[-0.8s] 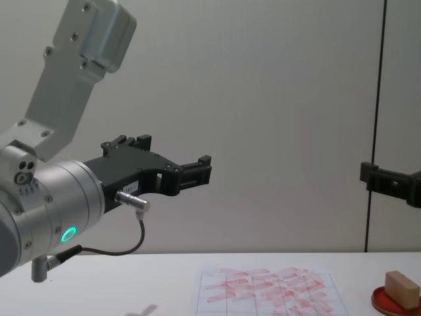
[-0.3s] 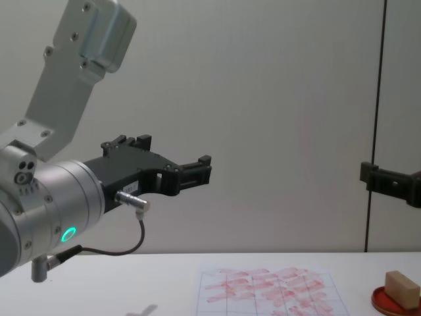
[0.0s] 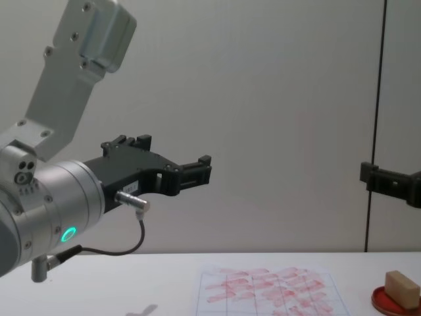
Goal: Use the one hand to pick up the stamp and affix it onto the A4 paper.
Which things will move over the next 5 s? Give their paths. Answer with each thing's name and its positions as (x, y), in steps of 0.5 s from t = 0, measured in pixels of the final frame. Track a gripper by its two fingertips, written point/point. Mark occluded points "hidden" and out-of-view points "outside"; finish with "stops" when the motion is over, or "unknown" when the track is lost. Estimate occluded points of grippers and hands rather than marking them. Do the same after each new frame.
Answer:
wooden block stamp: (403, 290) (403, 290) (403, 290) (403, 290) (403, 290) (403, 290) (403, 290) (403, 291) (404, 291) (391, 285) (357, 274)
robot's right gripper: (365, 175)/outside (365, 176)/outside (364, 203)/outside (376, 241)/outside (382, 261)/outside (378, 274)/outside (385, 281)/(416, 275) (397, 284)/(409, 282) (401, 289)/(413, 287) (394, 264)/(405, 263) (359, 221)/(370, 219)

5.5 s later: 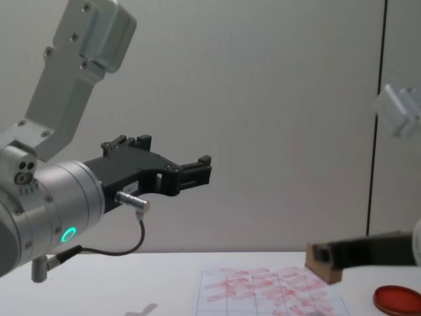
wooden block stamp: (324, 263) (298, 304) (291, 315) hidden hidden (293, 315) (293, 282) (317, 241) (355, 241) (387, 260) (394, 280)
robot's right gripper: (319, 255)/(330, 253) (292, 299)/(304, 295) outside outside outside outside (288, 282)/(299, 279) (312, 226)/(324, 223) (360, 235)/(372, 232) (385, 254)/(396, 252) (386, 272)/(398, 270)

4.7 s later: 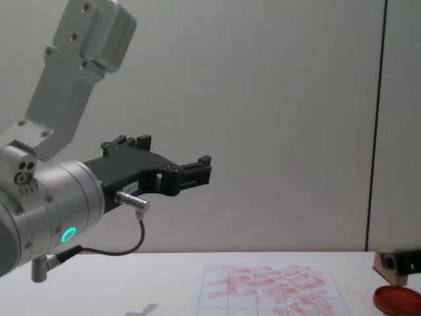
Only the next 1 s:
wooden block stamp: (390, 268) (397, 288) (397, 289)
robot's right gripper: (386, 262)/(398, 260) (383, 277)/(400, 274) (369, 268)/(409, 261)

